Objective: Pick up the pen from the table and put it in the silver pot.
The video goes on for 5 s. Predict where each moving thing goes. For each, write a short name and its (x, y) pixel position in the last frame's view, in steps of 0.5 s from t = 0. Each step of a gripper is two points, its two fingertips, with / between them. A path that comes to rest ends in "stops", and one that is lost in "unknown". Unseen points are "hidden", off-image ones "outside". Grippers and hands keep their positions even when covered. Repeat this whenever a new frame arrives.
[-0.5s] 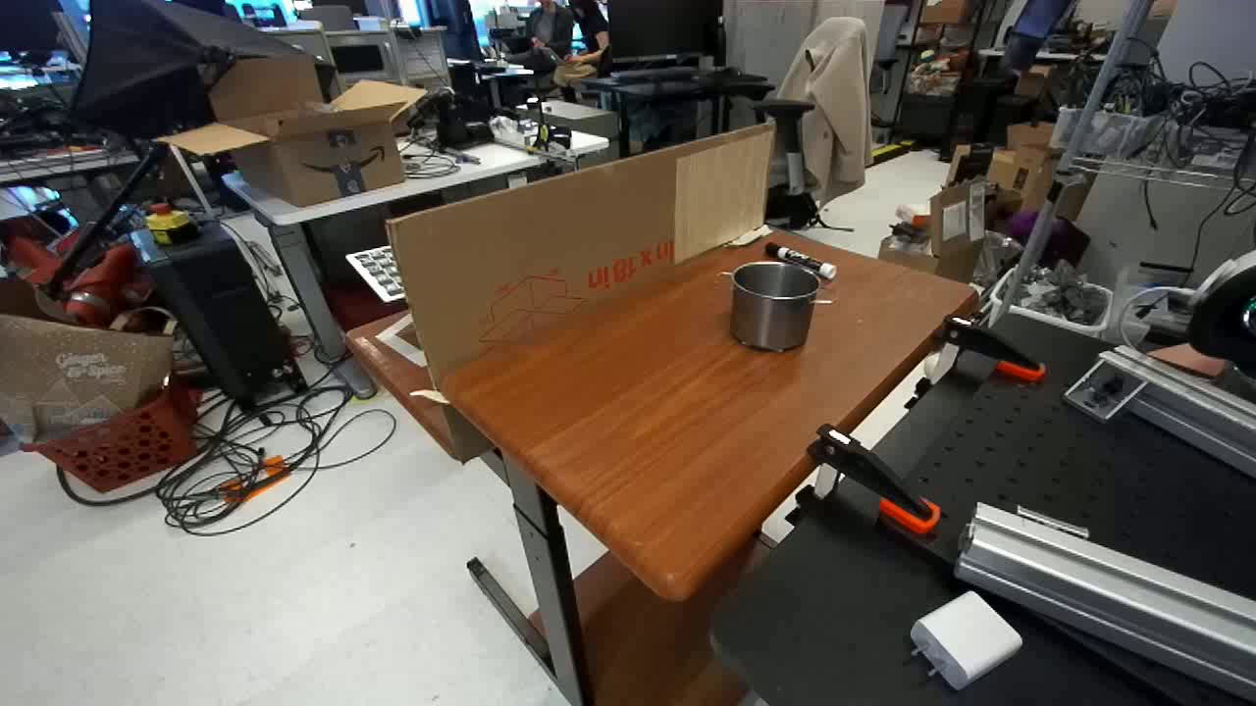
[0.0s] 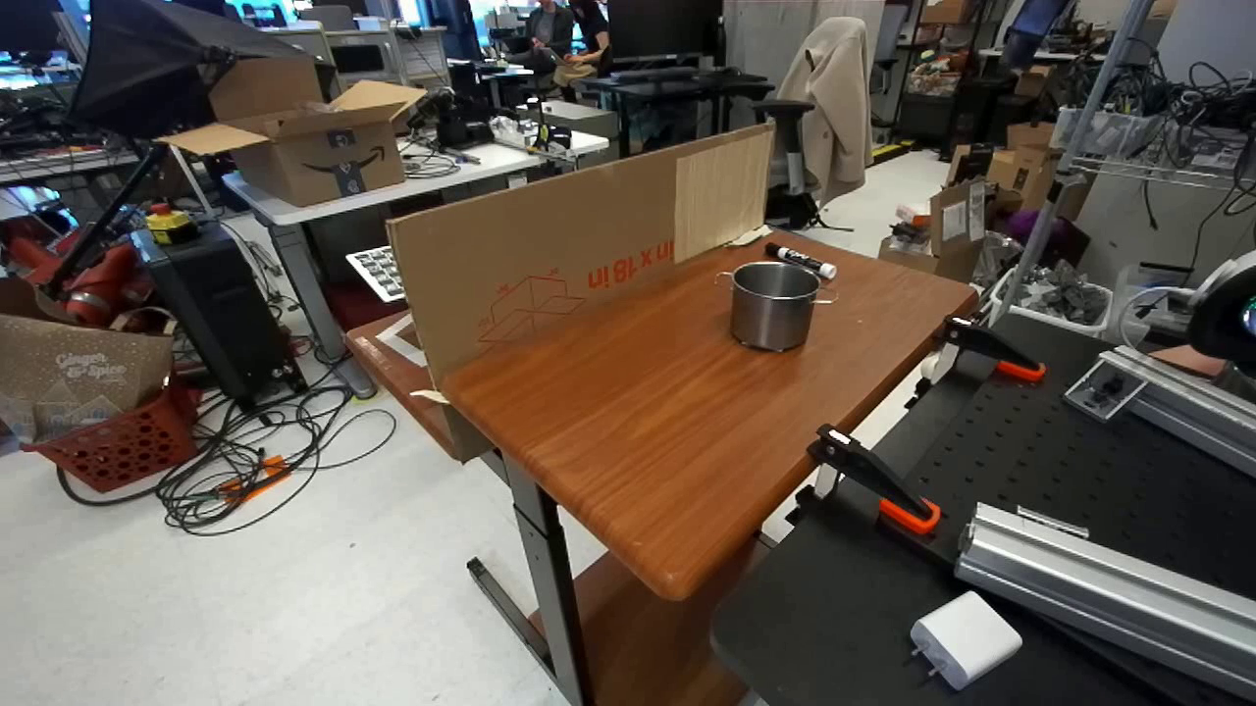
gripper: (1017, 63)/(1032, 35) (992, 73)/(997, 51) (940, 84)/(922, 65) (902, 127)/(873, 116) (863, 166)/(828, 162) (831, 196)/(791, 196) (827, 219)/(785, 224) (818, 239)/(776, 248) (807, 253)/(778, 261) (791, 251)/(782, 254) (782, 224)/(773, 226)

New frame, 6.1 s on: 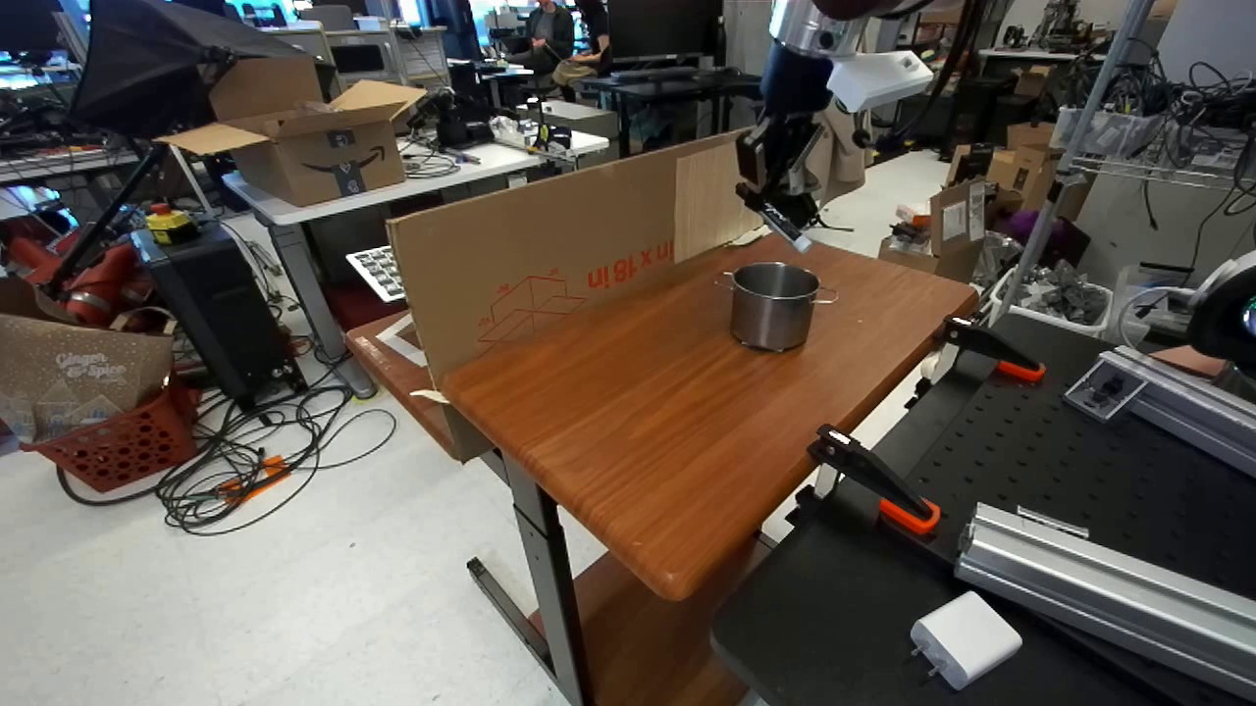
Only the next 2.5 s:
black and white marker pen: (773, 218) (763, 213) (752, 231) (755, 258) (752, 273) (752, 276)
gripper: (762, 204)/(753, 209) (750, 198)/(742, 203) (736, 215)/(728, 221) (739, 243)/(733, 249) (739, 253)/(733, 260) (743, 236)/(723, 259)

